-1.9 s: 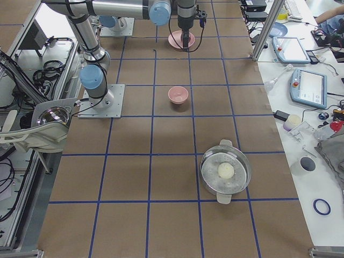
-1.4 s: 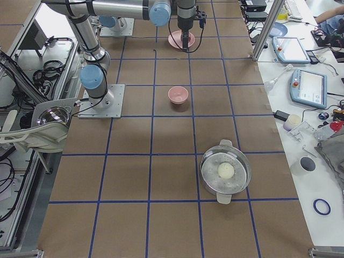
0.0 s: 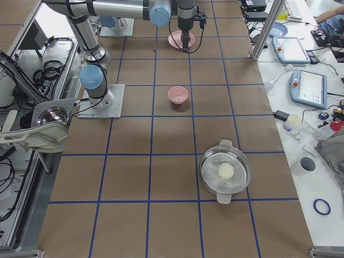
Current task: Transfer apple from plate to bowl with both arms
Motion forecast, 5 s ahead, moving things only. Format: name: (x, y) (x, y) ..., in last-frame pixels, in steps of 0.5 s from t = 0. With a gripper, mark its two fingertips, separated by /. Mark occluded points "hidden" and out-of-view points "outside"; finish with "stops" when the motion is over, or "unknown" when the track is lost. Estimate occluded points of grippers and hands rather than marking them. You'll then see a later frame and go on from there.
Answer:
small pink bowl: (178, 95) (178, 95) (178, 95) (178, 95) (178, 95) (178, 95) (178, 95) (177, 94) (179, 90) (179, 77) (176, 69)
robot's left gripper: outside outside outside outside (188, 9)/(190, 16) (187, 24)/(188, 31) (187, 30)/(188, 37) (186, 33)/(187, 40) (186, 34)/(187, 41) stops
robot's right gripper: (185, 41)/(185, 52) (185, 43)/(185, 53) (185, 43)/(185, 53) (188, 53)/(187, 64) (187, 79)/(184, 91) (179, 91)/(178, 102) (176, 96)/(174, 107) (175, 101)/(174, 105) (178, 98)/(178, 99) (180, 83)/(180, 84) (176, 76)/(176, 77)

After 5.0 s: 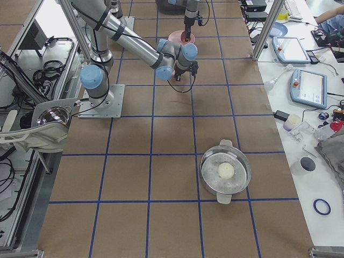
red-yellow apple: (185, 38) (187, 33) (188, 31) (186, 35) (184, 39) (181, 46) (178, 56) (175, 65) (174, 69) stops
robot's left gripper: (186, 36)/(187, 41) (189, 30)/(189, 36) (191, 26)/(191, 31) (191, 26)/(191, 31) (187, 34)/(188, 40) (181, 47)/(183, 53) (177, 60)/(178, 66) (176, 64)/(177, 70) (177, 59)/(179, 67) (181, 39)/(183, 47) (183, 10)/(185, 17)
robot's right gripper: (175, 76)/(175, 77) (172, 74)/(172, 75) (172, 77)/(172, 78) (179, 67)/(179, 76) (195, 54)/(195, 66) (198, 51)/(197, 63) (199, 53)/(198, 64) (199, 52)/(198, 64) (199, 52)/(198, 64) (198, 49)/(197, 61) (191, 42)/(192, 53)

